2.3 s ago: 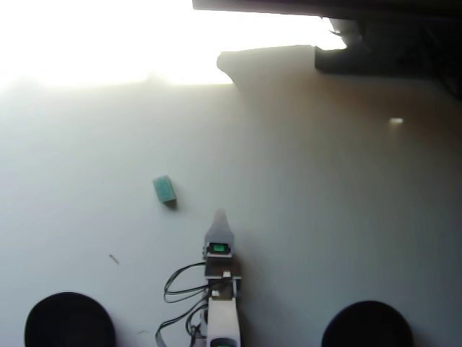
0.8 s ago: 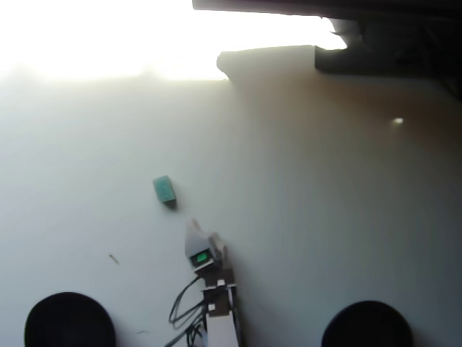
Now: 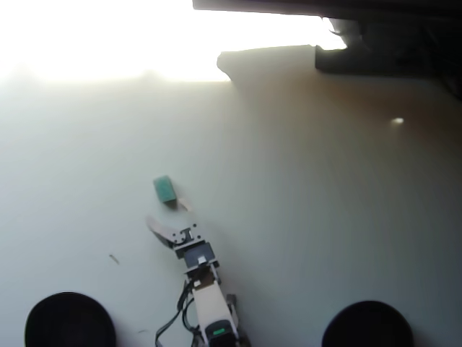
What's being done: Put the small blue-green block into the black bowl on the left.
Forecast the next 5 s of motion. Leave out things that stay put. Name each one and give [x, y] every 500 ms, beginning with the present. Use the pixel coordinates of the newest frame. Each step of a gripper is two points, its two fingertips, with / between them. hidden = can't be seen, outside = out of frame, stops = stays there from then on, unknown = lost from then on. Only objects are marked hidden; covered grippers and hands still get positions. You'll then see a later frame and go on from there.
small blue-green block: [165, 189] [164, 188] [164, 187] [158, 190] [140, 209] [122, 238] [112, 270] [106, 299] hidden hidden [61, 342]
gripper: [153, 198]/[176, 200] [153, 182]/[175, 185] [155, 177]/[169, 178] [149, 183]/[156, 183] [134, 197]/[141, 196] [113, 232]/[119, 229] [106, 259]/[112, 255] [97, 306]/[102, 300] outside/[80, 343] outside/[76, 345] outside/[64, 345]

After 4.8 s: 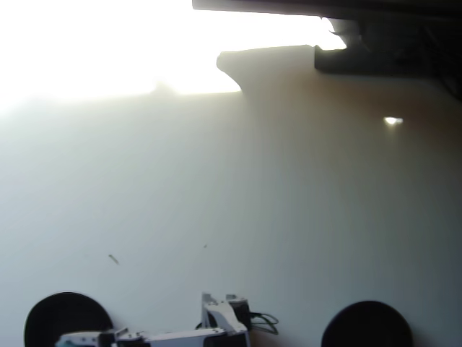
small blue-green block: [64, 346] [58, 338] [60, 334] [63, 332] [66, 329] stops
gripper: outside/[73, 343] outside/[64, 344] [50, 317]/[61, 306] [80, 244]/[91, 243] [152, 189]/[159, 197] [216, 203]/[216, 216] [224, 211]/[222, 224] [226, 208]/[223, 231] [229, 198]/[226, 219] [221, 198]/[221, 219] [221, 198]/[220, 219]

